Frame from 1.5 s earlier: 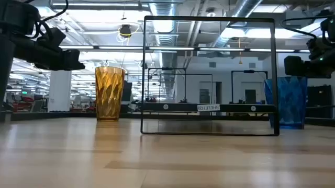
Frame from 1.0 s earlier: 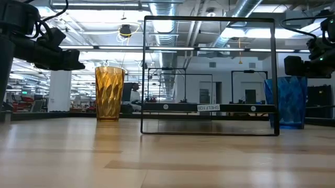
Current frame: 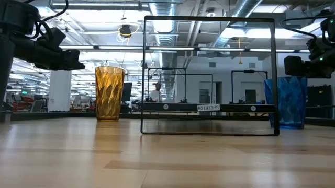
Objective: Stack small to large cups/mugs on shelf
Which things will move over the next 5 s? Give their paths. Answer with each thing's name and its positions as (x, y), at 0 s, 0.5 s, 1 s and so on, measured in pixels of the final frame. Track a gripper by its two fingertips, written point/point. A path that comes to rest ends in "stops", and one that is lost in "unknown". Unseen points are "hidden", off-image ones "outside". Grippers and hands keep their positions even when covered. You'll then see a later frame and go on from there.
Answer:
robot's left gripper: (80, 68)/(85, 68) (80, 68)/(85, 68) (80, 68)/(85, 68) (80, 68)/(85, 68) (81, 68)/(85, 68) (81, 67)/(85, 67) (79, 66)/(86, 66) (81, 62)/(89, 60) (90, 34)/(96, 31) (108, 43)/(114, 41) (110, 61)/(114, 59)

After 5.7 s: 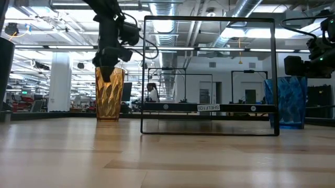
amber faceted cup: (109, 93) (110, 93) (117, 87) (141, 50) (159, 58) (176, 65) (179, 72) (180, 78) (180, 79) stops
robot's left gripper: (103, 84)/(107, 83) (105, 85)/(106, 85) (116, 75)/(116, 75) (136, 45)/(136, 45) (154, 53)/(154, 53) (170, 59)/(170, 59) (175, 62)/(175, 62) (175, 71)/(175, 71) (174, 72)/(175, 72) (175, 72)/(176, 71) (176, 72)/(178, 70)

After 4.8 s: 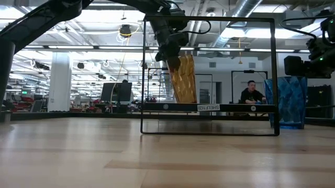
robot's left gripper: (177, 71)/(178, 70) (176, 72)/(178, 70) (180, 70)/(182, 68) (181, 70)/(183, 68) (180, 65)/(185, 62) (173, 27)/(176, 18) (158, 6)/outside (133, 15)/(137, 7) (111, 33)/(115, 24) (107, 49)/(111, 37) (104, 32)/(102, 17)
robot's right gripper: (292, 76)/(303, 77) (292, 76)/(303, 77) (292, 76)/(303, 77) (292, 76)/(303, 77) (292, 76)/(303, 77) (292, 76)/(303, 77) (290, 76)/(301, 78) (281, 72)/(290, 76) (276, 34)/(283, 38) (276, 32)/(283, 36) (275, 37)/(282, 41)

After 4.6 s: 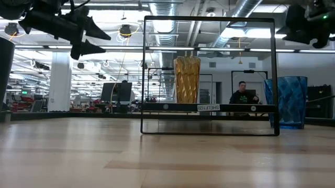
robot's left gripper: (106, 50)/(110, 39) (102, 32)/(100, 15) (99, 40)/(103, 26) (97, 49)/(104, 38) (101, 57)/(109, 45) (99, 34)/(95, 10) (89, 8)/outside (36, 19)/outside (31, 35)/(14, 18) (8, 50)/outside outside
robot's right gripper: (276, 34)/(282, 39) (276, 37)/(282, 41) (279, 49)/(287, 53) (279, 50)/(287, 54) stops

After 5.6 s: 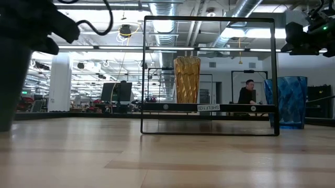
dark gray cup: (5, 84) (58, 73) (126, 58) (162, 63) (181, 66) (183, 69) (184, 71) (184, 73) (184, 75) stops
robot's left gripper: (8, 74)/(7, 73) (62, 69)/(62, 69) (125, 55)/(125, 55) (160, 60)/(160, 60) (178, 62)/(178, 62) (181, 64)/(181, 64) (179, 68)/(179, 68) (180, 68)/(180, 68) (179, 70)/(179, 70) (180, 74)/(180, 74) (179, 75)/(179, 75)

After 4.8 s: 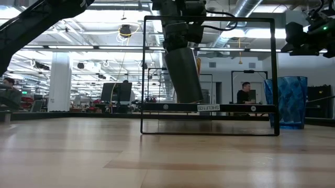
dark gray cup: (184, 76) (184, 76) (187, 77) (187, 77) (188, 77) (189, 77) (190, 78) (192, 78) (195, 78) stops
robot's left gripper: (180, 75)/(180, 75) (178, 77)/(178, 76) (177, 77)/(178, 76) (176, 75)/(176, 73) (177, 74)/(177, 72) (175, 72)/(176, 70) (178, 64)/(179, 62) (180, 62)/(181, 60) (195, 36)/(196, 31) (193, 43)/(194, 38) (195, 45)/(196, 39)

